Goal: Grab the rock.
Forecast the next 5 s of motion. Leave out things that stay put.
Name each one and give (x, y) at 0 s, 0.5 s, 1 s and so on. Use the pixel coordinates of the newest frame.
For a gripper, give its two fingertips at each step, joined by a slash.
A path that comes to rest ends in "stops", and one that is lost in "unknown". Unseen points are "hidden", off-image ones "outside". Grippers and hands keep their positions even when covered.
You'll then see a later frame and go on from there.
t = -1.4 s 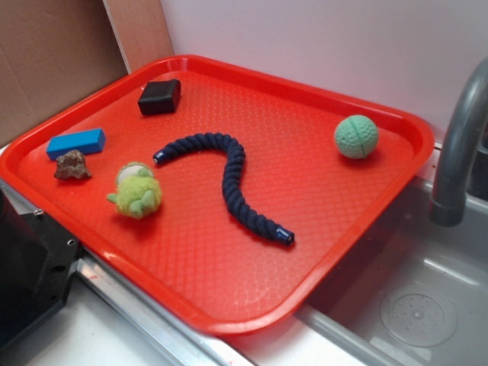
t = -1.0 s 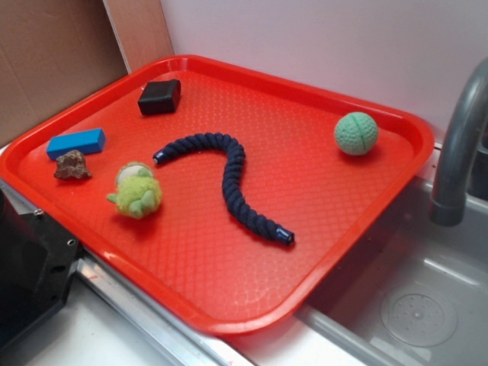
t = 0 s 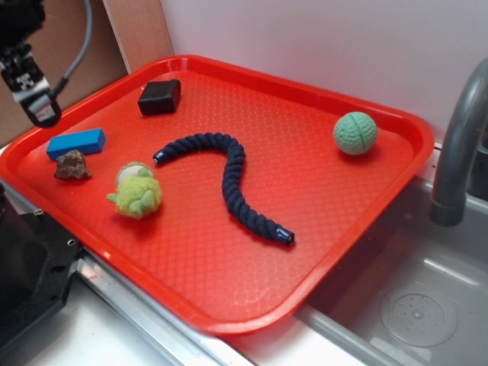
brown rock: (72, 165) (72, 165) (72, 165) (71, 165) (74, 175) (76, 180) (76, 180) (76, 181) (75, 181) (67, 176) (84, 78)
blue block: (76, 144) (76, 144) (82, 140) (97, 129) (106, 125) stops
robot's right gripper: (38, 92)/(53, 118) (55, 137)/(67, 166) (70, 151)/(82, 182) (88, 154)/(99, 185) (63, 133)/(82, 163) (44, 110)/(67, 137) (62, 159)/(82, 187) (78, 176)/(97, 203) (79, 181)/(95, 205) (75, 182)/(91, 202) (83, 81)/(113, 94)

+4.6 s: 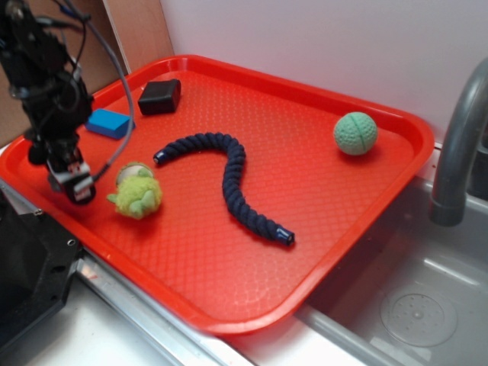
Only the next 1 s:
brown rock: (66, 175) (88, 54) hidden
robot's right gripper: (74, 169)/(90, 188) (87, 57)/(122, 69) outside

